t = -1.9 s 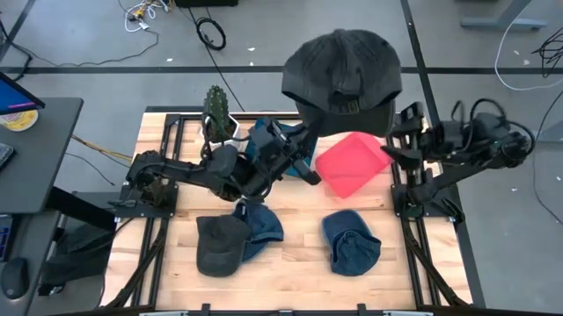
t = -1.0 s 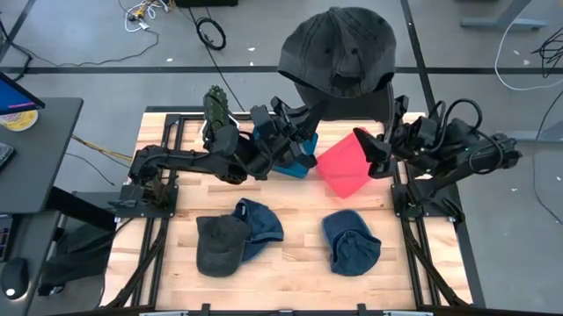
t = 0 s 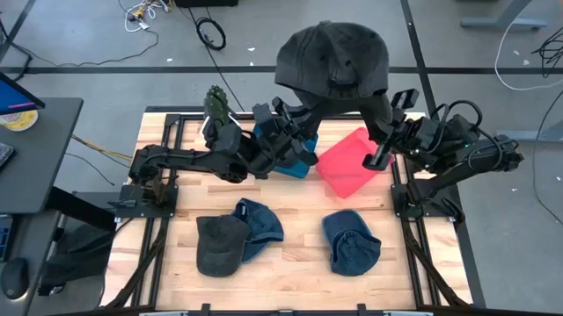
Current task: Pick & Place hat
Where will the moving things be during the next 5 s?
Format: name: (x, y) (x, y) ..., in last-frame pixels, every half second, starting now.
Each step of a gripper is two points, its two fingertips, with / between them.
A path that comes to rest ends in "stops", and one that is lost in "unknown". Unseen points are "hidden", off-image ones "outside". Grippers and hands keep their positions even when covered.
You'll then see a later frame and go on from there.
dark gray baseball cap: (333, 68) (349, 53) (368, 59) (366, 92) (359, 102) (351, 112) (347, 123) (347, 136) (347, 143) (304, 147) (301, 142)
robot's left gripper: (325, 99)/(327, 102) (335, 115)/(340, 120) (321, 112)/(318, 110) (313, 115)/(314, 109) (316, 115)/(316, 106) (322, 118)/(321, 109) (322, 115)/(321, 109) (322, 114)/(322, 114) (324, 118)/(324, 118) (320, 131)/(320, 131) (322, 129)/(323, 130)
robot's right gripper: (361, 106)/(361, 105) (381, 91)/(381, 90) (405, 84)/(406, 84) (399, 100)/(399, 100) (395, 108)/(395, 107) (385, 112)/(385, 111) (377, 117)/(377, 116) (376, 115)/(382, 105) (381, 132)/(388, 113) (384, 152)/(390, 136) (384, 151)/(390, 136)

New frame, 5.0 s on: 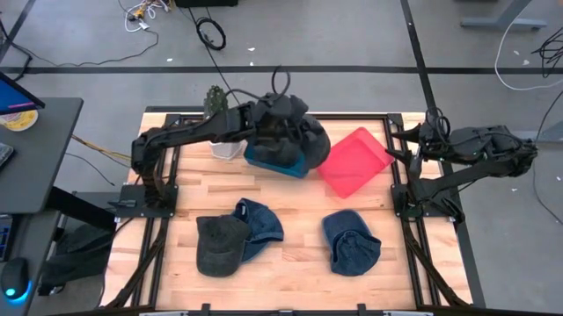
dark gray baseball cap: (301, 142) (282, 137) (283, 139) (281, 142) (281, 143) stops
robot's left gripper: (322, 129)/(323, 130) (304, 127)/(305, 128) (306, 137)/(306, 137) (304, 135)/(304, 136) (296, 143)/(296, 144) (289, 140)/(289, 141) (284, 136)/(284, 136) (280, 144)/(280, 145) (276, 143)/(276, 144) (275, 139)/(279, 144) (270, 128)/(281, 139)

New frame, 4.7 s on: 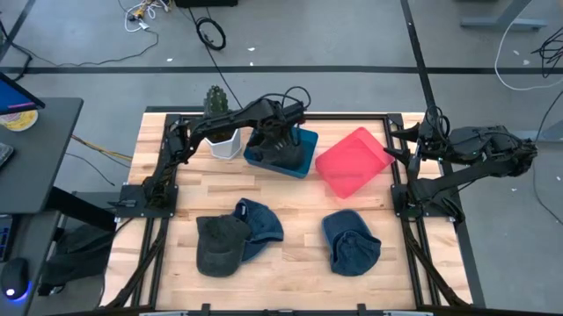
robot's left gripper: (273, 135)/(281, 144) (271, 134)/(283, 143) (276, 191)/(278, 194) (274, 214)/(274, 215) (275, 211)/(275, 211) (241, 239)/(248, 241) (228, 216)/(241, 215) (234, 201)/(247, 201) (256, 201)/(253, 214) (234, 213)/(227, 223) (234, 217)/(229, 225)

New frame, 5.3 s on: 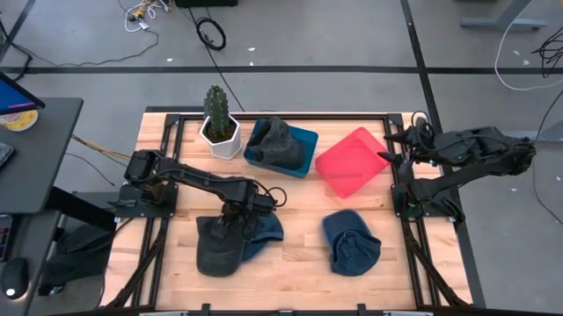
dark gray baseball cap: (222, 245) (219, 244) (225, 238) (268, 208) (311, 178) (306, 190) (301, 201) (301, 205) (305, 199) (307, 196) (313, 189)
robot's left gripper: (231, 219)/(226, 227) (221, 221)/(221, 221) (225, 222)/(225, 223) (264, 203)/(264, 203) (299, 172)/(299, 172) (300, 176)/(300, 176) (292, 197)/(292, 197) (293, 196)/(293, 196) (297, 188)/(297, 189) (297, 187)/(297, 187) (299, 173)/(299, 176)
robot's right gripper: (376, 154)/(382, 139) (376, 154)/(382, 139) (376, 154)/(382, 139) (376, 155)/(382, 139) (370, 165)/(371, 149) (352, 184)/(350, 170) (334, 178)/(332, 169) (338, 179)/(328, 178) (333, 174)/(318, 173) (333, 178)/(317, 178) (325, 178)/(324, 178)

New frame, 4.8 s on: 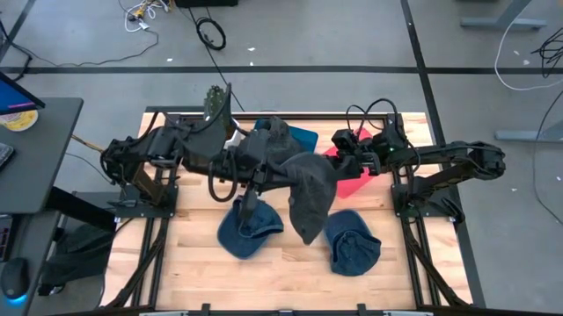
dark gray baseball cap: (309, 195) (319, 179) (325, 165) (311, 154) (298, 144) (286, 139) (285, 139) (289, 142) stops
robot's left gripper: (298, 181)/(298, 181) (299, 167)/(299, 176) (297, 164)/(298, 174) (293, 142)/(297, 151) (293, 141)/(297, 150) (294, 142)/(297, 151) (303, 154)/(306, 164) (308, 159)/(311, 169) stops
robot's right gripper: (329, 180)/(321, 179) (332, 169)/(332, 169) (350, 156)/(350, 156) (334, 146)/(334, 146) (317, 140)/(317, 140) (298, 138)/(298, 138) (297, 137)/(297, 137) (300, 142)/(300, 143) (303, 146)/(303, 146) (296, 145)/(302, 149) (299, 146)/(306, 152)

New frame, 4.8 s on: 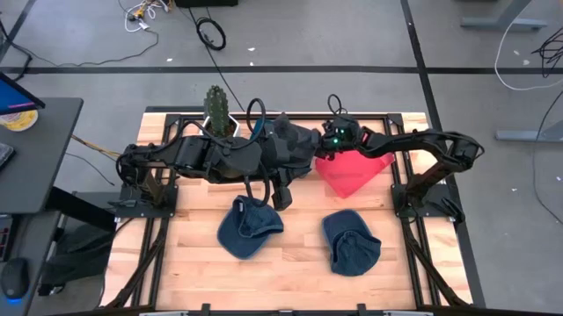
robot's left gripper: (308, 159)/(311, 168) (308, 159)/(310, 169) (307, 160)/(310, 169) (307, 160)/(310, 170) (307, 160)/(310, 169) (302, 162)/(304, 172) (283, 160)/(287, 167) (262, 195)/(267, 201) (228, 235)/(235, 237) (216, 236)/(224, 237) (223, 210)/(229, 212)
robot's right gripper: (297, 145)/(304, 152) (307, 149)/(315, 154) (310, 144)/(319, 149) (300, 144)/(310, 147) (297, 146)/(307, 148) (307, 144)/(316, 144) (332, 154)/(333, 153) (341, 159)/(342, 158) (350, 166)/(350, 164) stops

